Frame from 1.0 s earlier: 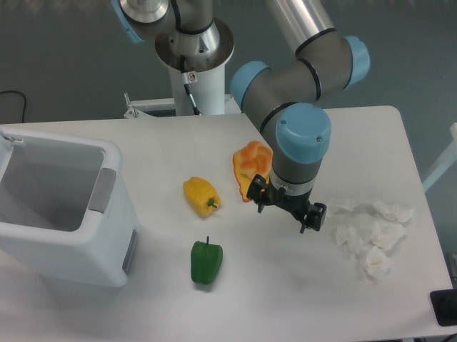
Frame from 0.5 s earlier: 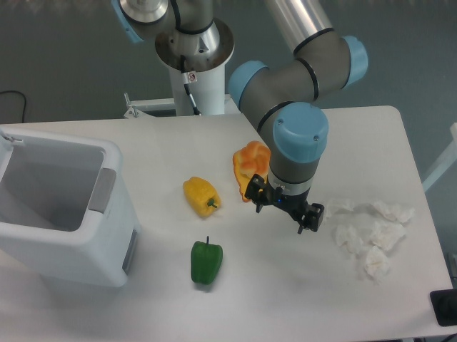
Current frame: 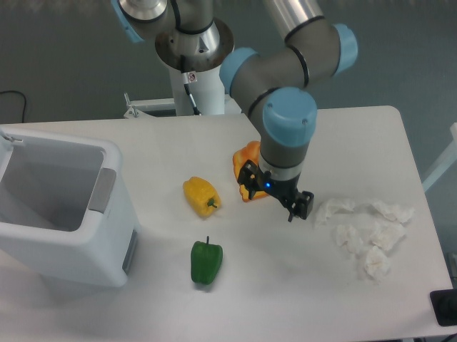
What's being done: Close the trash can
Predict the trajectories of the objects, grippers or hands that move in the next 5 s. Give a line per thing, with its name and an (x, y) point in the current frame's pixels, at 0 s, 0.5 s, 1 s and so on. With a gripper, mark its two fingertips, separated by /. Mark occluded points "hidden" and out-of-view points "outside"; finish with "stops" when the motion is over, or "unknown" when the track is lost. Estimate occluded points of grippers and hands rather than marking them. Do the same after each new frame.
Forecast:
white trash can lid: hidden hidden hidden hidden hidden hidden hidden hidden (6, 157) (16, 165) (30, 175)
gripper: (289, 217)/(253, 196) (267, 197)/(228, 179) (196, 151)/(155, 134) (112, 127)/(67, 107) (48, 117)/(3, 92) (9, 127)/outside (5, 126)/outside (38, 132)/outside (81, 142)/(22, 123) (102, 162)/(44, 146) (114, 184)/(58, 170)

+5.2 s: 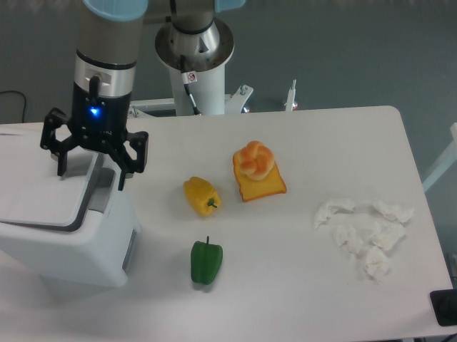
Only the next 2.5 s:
gripper: (119, 186)/(64, 172) (126, 199)/(71, 187) (126, 199)/(72, 187) (168, 196)/(112, 186) (266, 207)/(216, 194) (349, 211)/(305, 195)

